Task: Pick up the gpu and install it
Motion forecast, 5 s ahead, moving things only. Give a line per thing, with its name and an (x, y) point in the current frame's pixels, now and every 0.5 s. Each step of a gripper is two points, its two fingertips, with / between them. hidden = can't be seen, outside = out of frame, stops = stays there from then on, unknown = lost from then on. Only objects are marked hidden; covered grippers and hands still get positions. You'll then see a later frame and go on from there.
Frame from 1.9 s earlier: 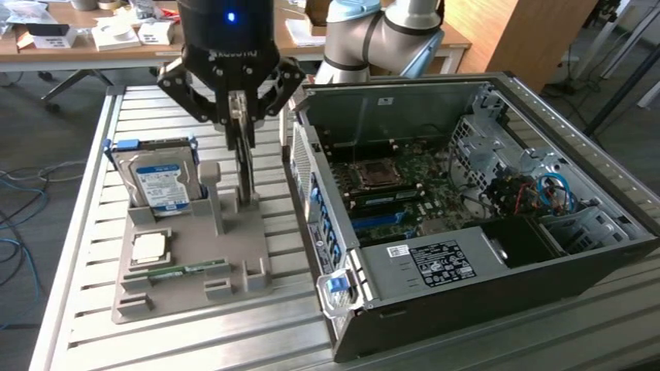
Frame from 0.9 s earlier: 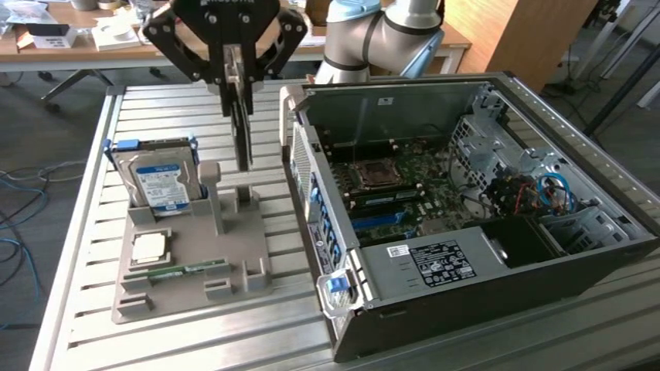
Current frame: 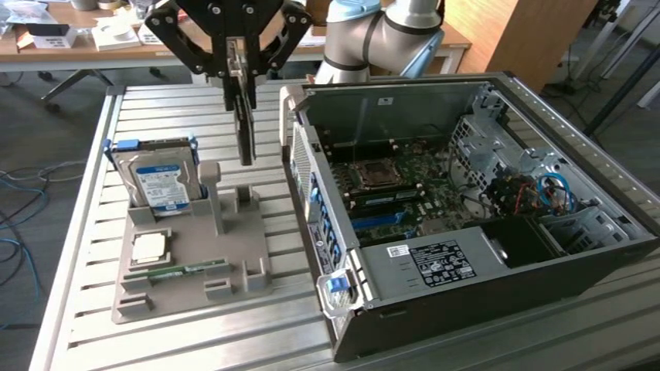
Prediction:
graphics card with black fan: (242, 108) (260, 108) (282, 106) (302, 106) (321, 105) (341, 103) (359, 102) (377, 101) (394, 99) (411, 98) (426, 97)
gripper: (247, 107)/(231, 109) (263, 106)/(246, 107) (283, 104)/(267, 106) (302, 103)/(287, 104) (323, 101)/(308, 102) (343, 99)/(328, 100) (362, 97)/(348, 99) (380, 96)/(367, 97) (398, 94)/(385, 95) (416, 93)/(403, 94) (433, 91)/(421, 92)

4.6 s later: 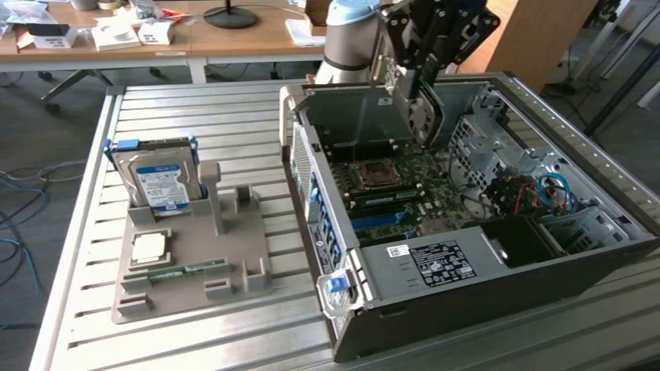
graphics card with black fan: (415, 98) (429, 97) (443, 95) (458, 94) (460, 94) (463, 95) (465, 95) stops
gripper: (419, 92)/(407, 93) (436, 91)/(424, 92) (451, 90)/(440, 91) (465, 89)/(453, 90) (475, 88)/(464, 89) (477, 88)/(466, 88) (476, 90)/(465, 91) (473, 96)/(462, 97) stops

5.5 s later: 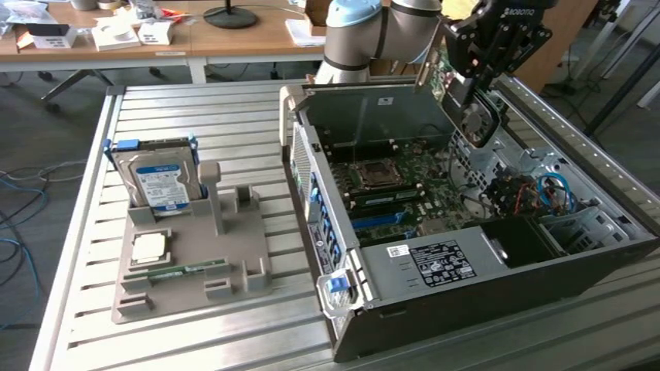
graphics card with black fan: (462, 100) (461, 100) (459, 99) (456, 99) (455, 99) (453, 100) (451, 100) (448, 101) (447, 102) stops

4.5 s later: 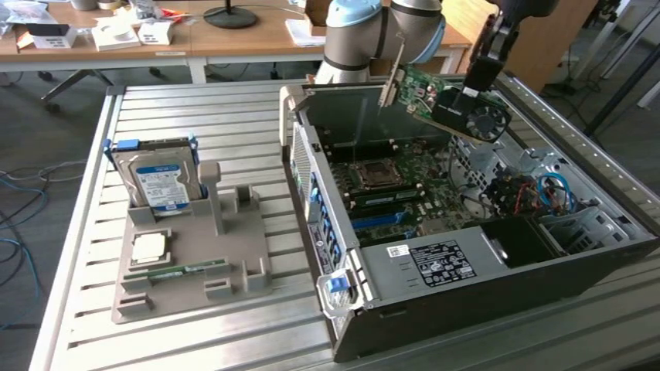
graphics card with black fan: (445, 103) (444, 105) (443, 106) (442, 108) (441, 110) (441, 112) (441, 114) stops

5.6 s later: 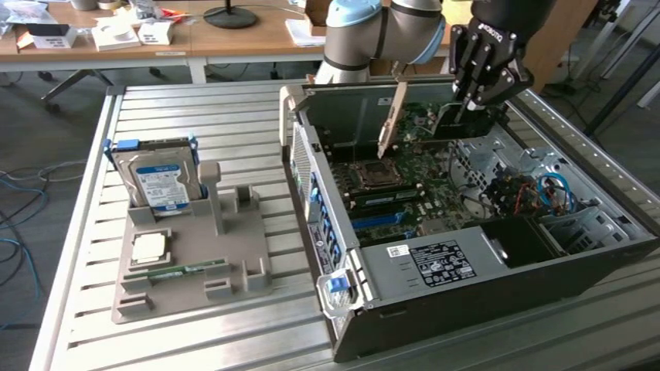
graphics card with black fan: (439, 122) (435, 126) (432, 130) (431, 134) (429, 137) (428, 141) (426, 144) (424, 149) (422, 152) (421, 154) (419, 159)
gripper: (458, 110)/(464, 118) (453, 114)/(459, 122) (448, 119)/(454, 127) (447, 121)/(453, 129) (446, 122)/(452, 130) (444, 128)/(450, 136) (442, 133)/(447, 141) (440, 138)/(445, 146) (438, 142)/(443, 150) (437, 144)/(442, 152) (435, 149)/(440, 157)

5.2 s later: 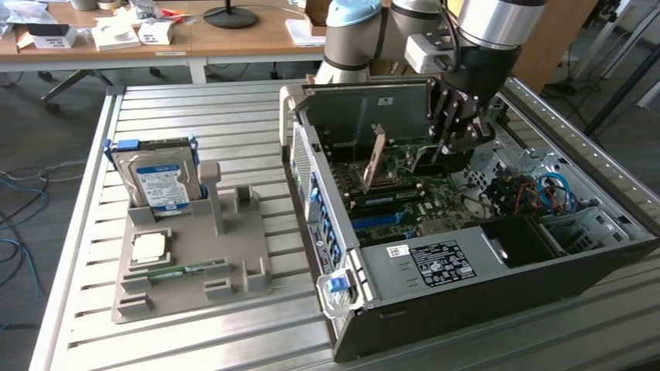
graphics card with black fan: (418, 162) (415, 166) (413, 170) (411, 173) (410, 177) (408, 179) (406, 180) (404, 182) (402, 183) (399, 186) (397, 188)
gripper: (434, 151)/(440, 158) (433, 155)/(438, 163) (431, 160)/(436, 168) (429, 164)/(434, 172) (427, 168)/(432, 175) (427, 169)/(431, 177) (425, 169)/(429, 177) (422, 171)/(427, 179) (419, 175)/(424, 183) (417, 179)/(422, 187) (414, 181)/(418, 189)

